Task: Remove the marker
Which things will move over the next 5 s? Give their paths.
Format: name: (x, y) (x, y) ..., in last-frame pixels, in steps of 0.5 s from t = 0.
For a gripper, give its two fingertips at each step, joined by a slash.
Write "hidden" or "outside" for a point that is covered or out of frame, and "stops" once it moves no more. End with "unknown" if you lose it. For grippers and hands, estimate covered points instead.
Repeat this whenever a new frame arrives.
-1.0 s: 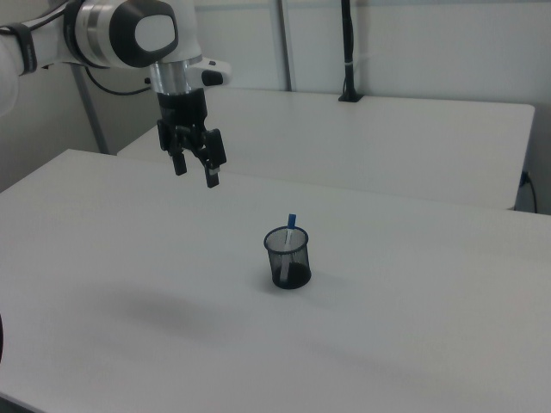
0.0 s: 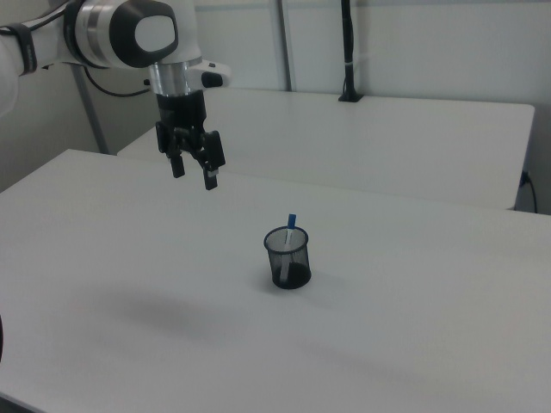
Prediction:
blue and white marker: (288, 249) (288, 249) (288, 249) (288, 249) (288, 249) (287, 247) (285, 245) (284, 243) (285, 220) (258, 195) (215, 213)
gripper: (212, 188)/(182, 177) (212, 188)/(182, 178) (227, 190)/(198, 179) (282, 206)/(251, 194) (305, 215)/(276, 203) (304, 220)/(279, 210) (298, 225)/(284, 220) (294, 223)/(288, 221) (299, 200)/(293, 198) (280, 148)/(273, 146) (208, 192)/(202, 190)

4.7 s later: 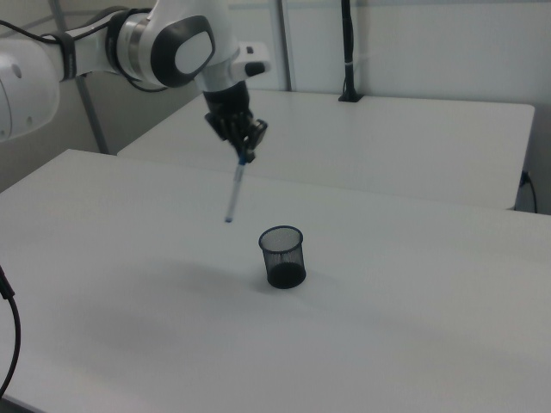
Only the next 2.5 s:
blue and white marker: (236, 188) (197, 233) (166, 273) (174, 282) (180, 289) (178, 289)
gripper: (250, 161)/(244, 159) (191, 221)/(184, 219) (183, 252)/(177, 250) (190, 253)/(172, 248) (205, 233)/(172, 225) (214, 196)/(179, 187)

